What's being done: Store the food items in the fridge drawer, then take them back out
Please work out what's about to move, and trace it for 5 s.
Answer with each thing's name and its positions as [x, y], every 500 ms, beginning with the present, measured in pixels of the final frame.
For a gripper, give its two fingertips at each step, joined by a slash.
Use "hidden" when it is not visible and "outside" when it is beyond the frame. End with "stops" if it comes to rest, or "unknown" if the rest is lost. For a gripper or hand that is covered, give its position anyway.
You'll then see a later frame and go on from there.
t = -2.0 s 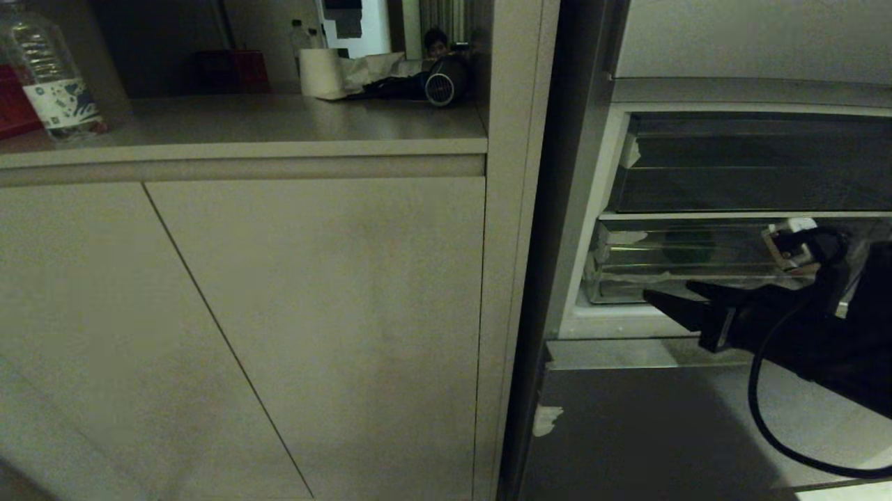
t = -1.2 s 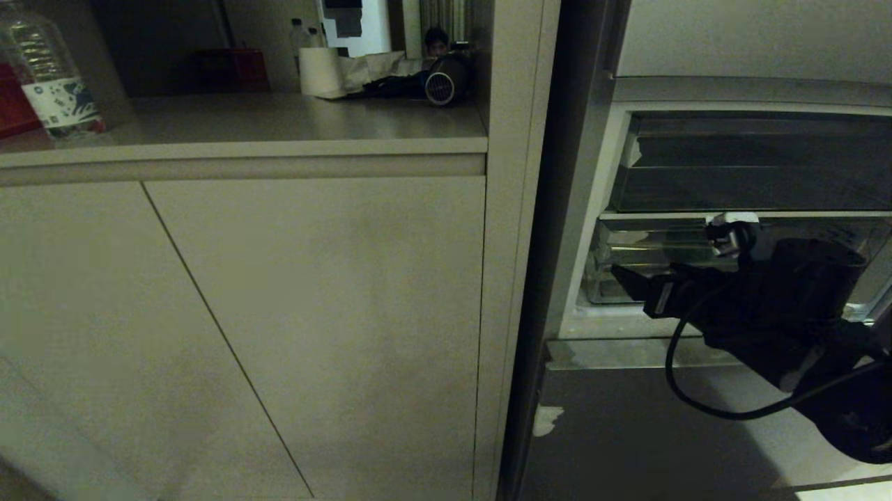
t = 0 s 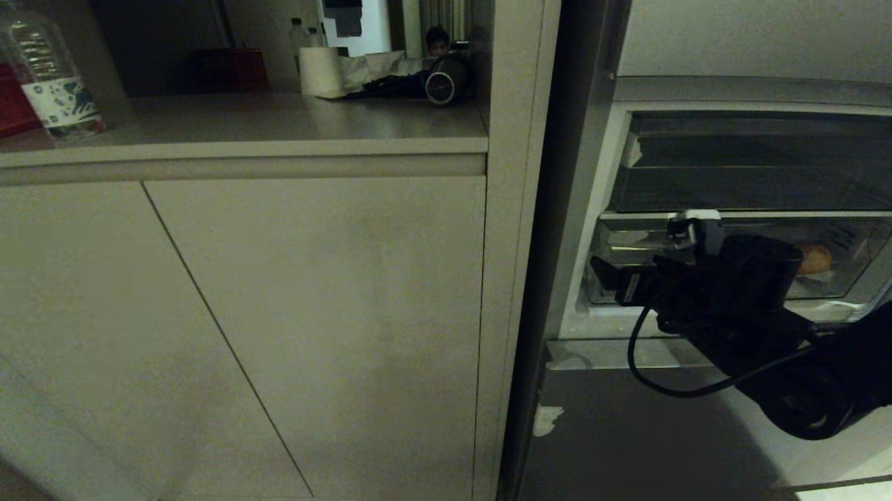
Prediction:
clear plastic fridge drawer: [728, 255] [728, 255] [728, 255] [728, 255] [734, 261] [747, 273] [755, 281] [755, 281] [755, 281] [758, 283] [761, 286]
brown bread roll: [804, 259] [804, 259] [804, 259] [802, 259] [818, 269] [847, 287] [864, 298] [863, 299] hidden hidden hidden
robot's right gripper: [595, 258]/[656, 256] [590, 256]/[652, 255] [598, 252]/[634, 252] [591, 254]/[593, 254] [598, 260]/[600, 260] [621, 288]/[623, 288] [625, 316]/[668, 309] [668, 317]/[734, 309] [710, 253]/[794, 255] [701, 237]/[780, 241] [697, 252]/[776, 254]

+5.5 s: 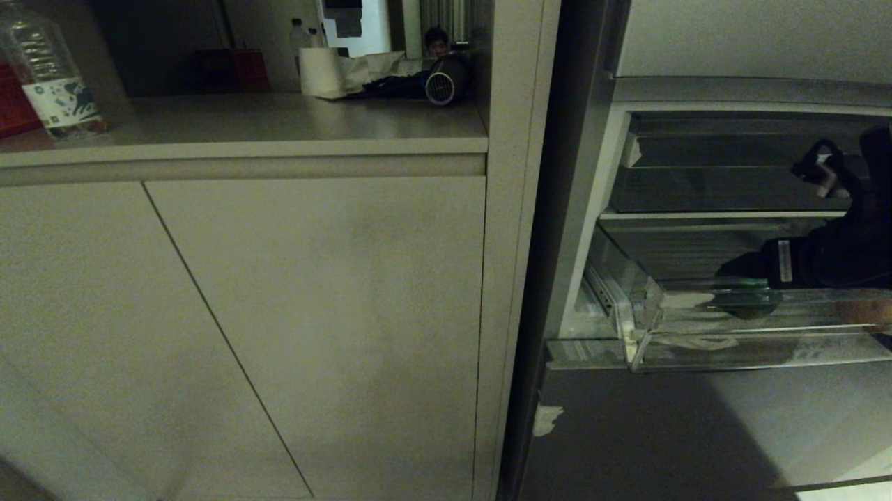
clear plastic fridge drawer: [765, 289] [774, 299] [783, 308] [787, 312] stops
green bell pepper: [746, 289] [759, 301] [772, 313] [776, 317] [778, 319] [778, 319] [778, 319] [778, 319] [781, 316] [786, 312] [807, 298]
robot's right gripper: [724, 270]/[811, 270] [744, 280]/[836, 283] [748, 295]/[840, 299] [755, 271]/[848, 277] [736, 262]/[821, 267] [727, 282]/[807, 288] [725, 296]/[804, 302] [728, 302]/[805, 309] [725, 308]/[802, 315] [736, 310]/[789, 315] [754, 287]/[810, 292]

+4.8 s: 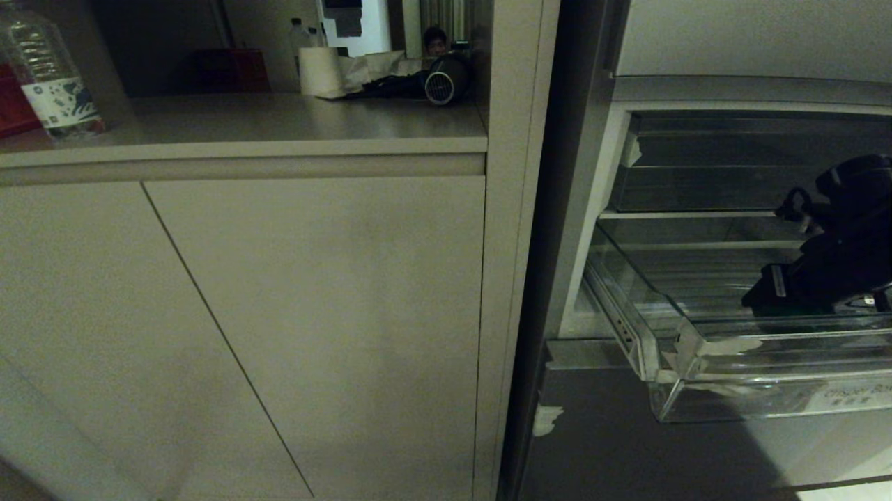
clear plastic fridge drawer: [789, 313] [789, 313] [789, 313] [789, 313] [789, 313] [783, 312] [719, 299] [573, 276] [505, 276] [436, 277] [404, 277]
green bell pepper: [789, 309] [834, 281] [878, 266] hidden hidden hidden hidden hidden hidden hidden hidden
brown bread roll: hidden hidden hidden hidden hidden hidden [843, 318] [685, 275] [619, 265] [553, 255] [523, 250]
robot's right gripper: [744, 301]/[797, 305] [777, 263]/[838, 269] [828, 237]/outside outside outside outside outside outside outside outside outside

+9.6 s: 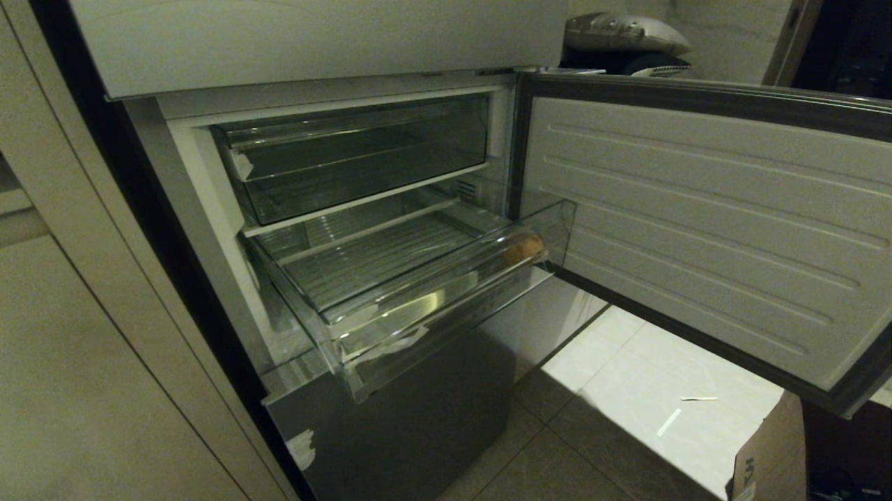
clear plastic fridge drawer: [404, 277] [404, 277] [452, 276] [586, 276] [667, 292] [670, 294] [670, 294] [668, 303] [660, 324] [647, 354] [639, 371]
brown bread roll: [523, 250] [523, 250] [568, 256] [699, 277] [790, 302] [794, 303] [794, 303] [789, 312] [776, 332] [755, 356] [742, 369]

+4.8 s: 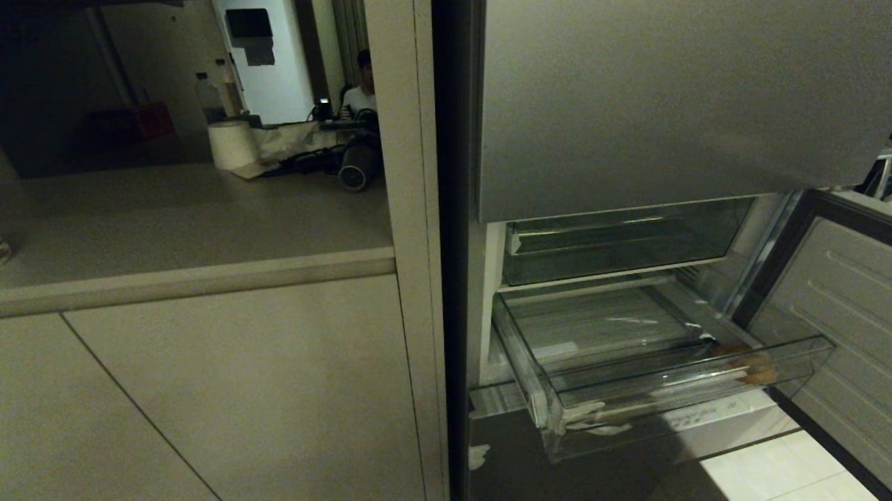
clear plastic fridge drawer: [641, 366] [637, 379] [636, 384] [645, 401] [659, 423] [670, 437] [680, 451] [686, 458] stops
brown bread roll: [746, 365] [736, 376] [732, 381] [744, 397] [760, 418] [773, 433] [785, 448] [792, 456] stops
robot's right gripper: outside outside outside outside outside outside outside outside [879, 474]/[882, 475] [838, 433]/[840, 434] [816, 420]/[818, 421]

